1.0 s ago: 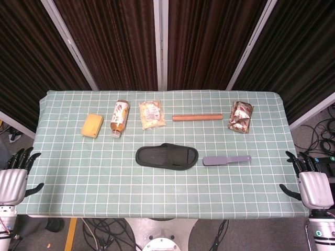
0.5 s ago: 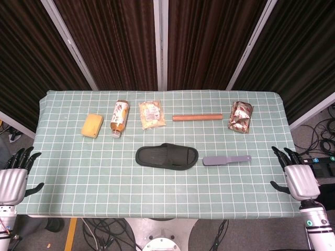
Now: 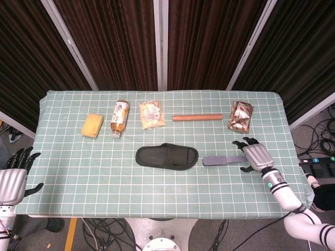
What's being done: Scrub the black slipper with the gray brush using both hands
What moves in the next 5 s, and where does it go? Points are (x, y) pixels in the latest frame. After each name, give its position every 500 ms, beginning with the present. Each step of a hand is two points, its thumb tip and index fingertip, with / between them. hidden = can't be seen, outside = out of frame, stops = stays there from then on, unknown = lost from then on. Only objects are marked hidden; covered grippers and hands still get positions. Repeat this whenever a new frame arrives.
gray brush: (226, 161) (226, 161) (226, 161) (225, 162) (223, 159) (219, 150) (210, 142) (204, 143) (200, 146) (189, 149) (183, 157)
left robot hand: (43, 184)/(40, 153) (42, 184)/(39, 154) (42, 185)/(38, 155) (41, 186)/(36, 156) (44, 181)/(41, 152) (70, 172)/(74, 144) (112, 168)/(126, 139) (133, 166)/(148, 139) (143, 166)/(158, 142) (143, 166)/(156, 145) (143, 167)/(155, 146)
right robot hand: (240, 168)/(232, 142) (232, 166)/(228, 153) (231, 168)/(227, 156) (229, 168)/(227, 158) (227, 164)/(227, 156) (224, 155)/(224, 147) (217, 148)/(216, 139) (211, 149)/(210, 140) (207, 152)/(206, 143) (197, 154)/(194, 145) (191, 161)/(186, 153)

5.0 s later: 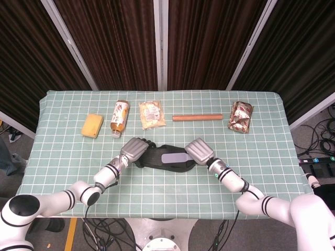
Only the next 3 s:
gray brush: (183, 157) (185, 151) (186, 165) (184, 153) (194, 163) (210, 152) (217, 154)
left robot hand: (143, 167)/(155, 146) (143, 167)/(155, 146) (142, 167)/(155, 147) (142, 167)/(155, 146) (141, 166)/(155, 144) (137, 163)/(153, 135) (126, 157)/(137, 126)
right robot hand: (191, 161)/(186, 153) (193, 155)/(188, 146) (195, 167)/(189, 158) (192, 156)/(187, 148) (202, 165)/(197, 156) (218, 157)/(215, 147) (226, 158)/(219, 143)

